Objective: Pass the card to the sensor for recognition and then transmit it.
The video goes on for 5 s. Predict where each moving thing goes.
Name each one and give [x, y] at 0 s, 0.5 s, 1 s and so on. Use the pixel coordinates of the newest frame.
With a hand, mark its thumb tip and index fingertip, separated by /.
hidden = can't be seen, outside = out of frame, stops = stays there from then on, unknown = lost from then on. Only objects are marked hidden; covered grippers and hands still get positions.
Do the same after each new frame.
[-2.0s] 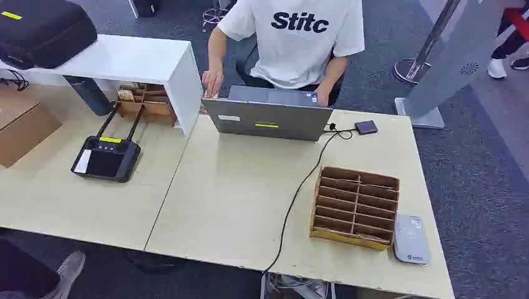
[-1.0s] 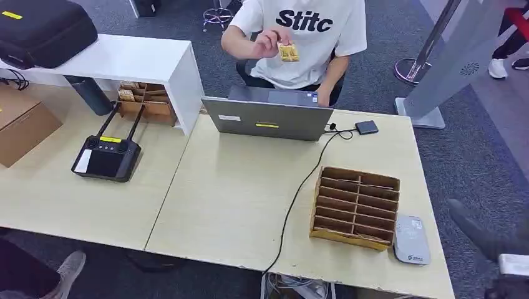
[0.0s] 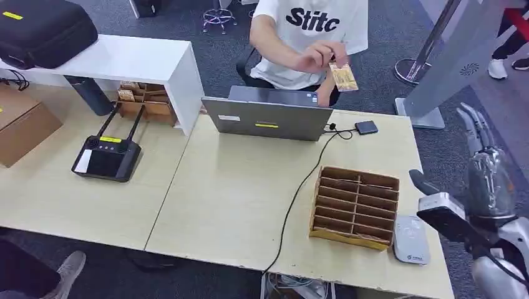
yellow printed card: [343, 76] hidden hidden [381, 64] [381, 63] [428, 70] [509, 123] [513, 173] [467, 200] [447, 202] [439, 209]
robot hand: [413, 173]/[459, 109] [394, 129]/[427, 73] [376, 85]/[395, 36] [376, 72]/[384, 44] [378, 70]/[380, 51] [422, 73]/[427, 58] [503, 124]/[511, 112] [509, 173]/[517, 162] [461, 200]/[466, 191] [442, 202]/[446, 193] [434, 209]/[438, 200]
human hand on the left: [331, 64]/[341, 64] [343, 66]/[354, 62] [355, 68]/[366, 60] [359, 66]/[370, 57] [352, 62]/[361, 56] [286, 52]/[293, 46] [247, 78]/[243, 82] [246, 85]/[240, 89] stops

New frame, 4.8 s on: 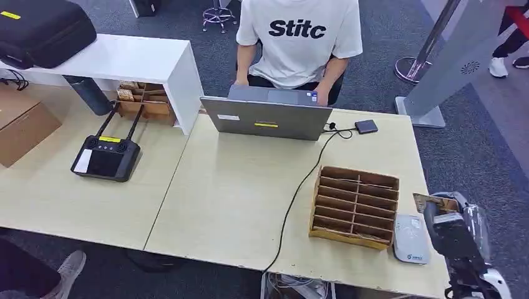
yellow printed card: [436, 204] [443, 217] [450, 229] [458, 242] [447, 247] [442, 239] [439, 240] [433, 240] [430, 237] [466, 172] [432, 90]
robot hand: [431, 204]/[435, 195] [438, 217]/[443, 208] [445, 230]/[451, 221] [453, 243]/[460, 233] [441, 249]/[449, 239] [437, 241]/[443, 230] [434, 242]/[440, 232] [428, 242]/[435, 233] [426, 239]/[432, 229] [459, 171]/[466, 160] [426, 92]/[431, 74]
human hand on the left: [246, 85]/[241, 89] [246, 85]/[241, 89] [246, 85]/[241, 89] [246, 85]/[241, 89] [246, 85]/[241, 89] [246, 85]/[241, 89] [246, 85]/[241, 89] [246, 85]/[241, 89] [246, 85]/[241, 89] [254, 81]/[247, 85] [284, 73]/[285, 65]

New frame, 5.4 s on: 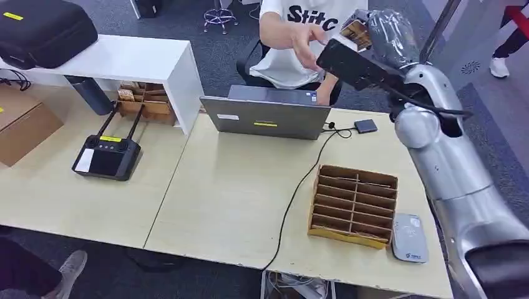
yellow printed card: [355, 36] [321, 48] [287, 60] [254, 72] [211, 94] hidden hidden hidden hidden hidden hidden
robot hand: [353, 43]/[354, 18] [344, 55]/[352, 17] [335, 68]/[349, 17] [326, 80]/[347, 16] [347, 81]/[397, 6] [391, 110]/[467, 41] [419, 166]/[500, 110] [415, 197]/[491, 132] [400, 201]/[452, 139] [381, 198]/[409, 140] [363, 192]/[378, 136]
human hand on the left: [318, 66]/[330, 42] [295, 64]/[302, 51] [273, 63]/[275, 60] [250, 61]/[247, 69] [217, 91]/[209, 93] [215, 97]/[206, 101] [214, 99]/[204, 104] [215, 99]/[205, 103] [233, 86]/[225, 91] [248, 81]/[242, 85] [255, 85]/[248, 88]

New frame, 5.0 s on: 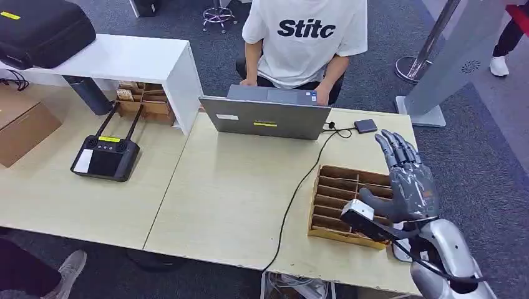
tan card: [378, 187] [378, 187] [378, 187] [378, 187] [378, 187] [378, 187] [378, 187] [380, 186] [384, 183] [388, 171] [392, 159]
robot hand: [363, 192]/[378, 136] [362, 197]/[374, 145] [365, 197]/[379, 146] [368, 197]/[384, 147] [371, 199]/[386, 150] [373, 203]/[385, 154] [376, 199]/[380, 166] [379, 193]/[380, 175] [383, 186]/[384, 175] [390, 173]/[389, 163] [398, 159]/[395, 150]
human hand on the left: [255, 85]/[248, 88] [255, 85]/[248, 88] [255, 85]/[248, 88] [255, 85]/[248, 88] [255, 85]/[248, 88] [255, 85]/[248, 88] [255, 85]/[248, 88] [255, 85]/[248, 88] [255, 83]/[249, 87] [258, 76]/[253, 80] [261, 68]/[257, 73]

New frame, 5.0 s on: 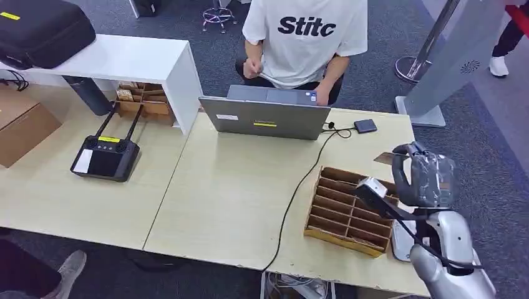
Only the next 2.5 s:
tan card: [392, 159] [408, 119] [369, 57] [354, 63] [346, 67] hidden
robot hand: [398, 159]/[395, 150] [417, 120]/[415, 110] [378, 52]/[379, 40] [362, 61]/[362, 48] [348, 66]/[358, 31] [339, 66]/[364, 0]
human hand on the left: [261, 68]/[257, 73] [301, 55]/[309, 50] [336, 71]/[345, 48] [347, 68]/[356, 62] [334, 73]/[340, 70] [325, 75]/[328, 79]

